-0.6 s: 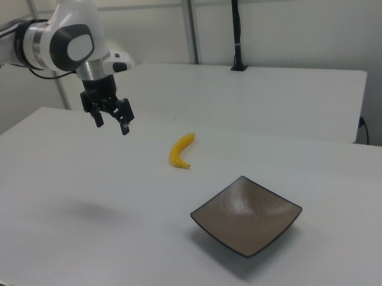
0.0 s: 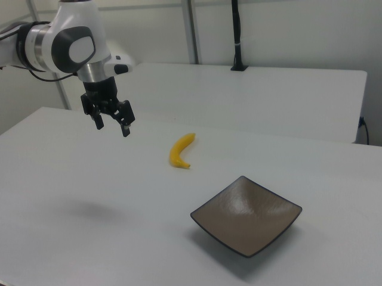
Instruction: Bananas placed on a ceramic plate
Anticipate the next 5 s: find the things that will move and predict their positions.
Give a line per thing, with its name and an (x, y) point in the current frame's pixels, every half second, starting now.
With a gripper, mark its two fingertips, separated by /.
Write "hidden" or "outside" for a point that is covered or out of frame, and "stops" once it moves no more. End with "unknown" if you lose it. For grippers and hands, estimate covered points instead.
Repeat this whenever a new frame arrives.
yellow banana: (179, 151) (179, 151) (179, 151) (179, 151) (179, 151) (179, 151) (179, 150) (181, 146) (183, 140) (187, 133) (200, 145)
gripper: (127, 136)/(103, 129) (127, 136)/(103, 129) (138, 131)/(115, 125) (149, 126)/(127, 120) (168, 131)/(147, 125) (188, 143)/(166, 139) (186, 150)/(171, 147) (183, 150)/(176, 148) (187, 139)/(180, 138) (186, 132)/(178, 132) (200, 136)/(191, 137)

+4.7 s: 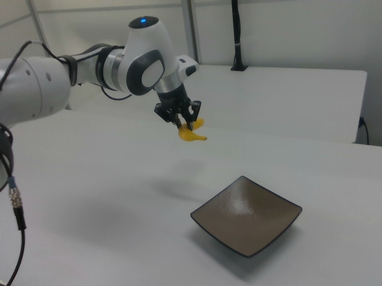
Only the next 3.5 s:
yellow banana: (189, 130) (208, 155) (227, 180) (243, 201) (245, 207) (247, 212) (249, 217) (247, 217)
gripper: (192, 130)/(183, 130) (210, 142)/(200, 143) (233, 161)/(222, 163) (245, 169)/(220, 174) (236, 154)/(204, 156) (192, 135)/(167, 130) (139, 128)/(114, 121) (127, 123)/(102, 116)

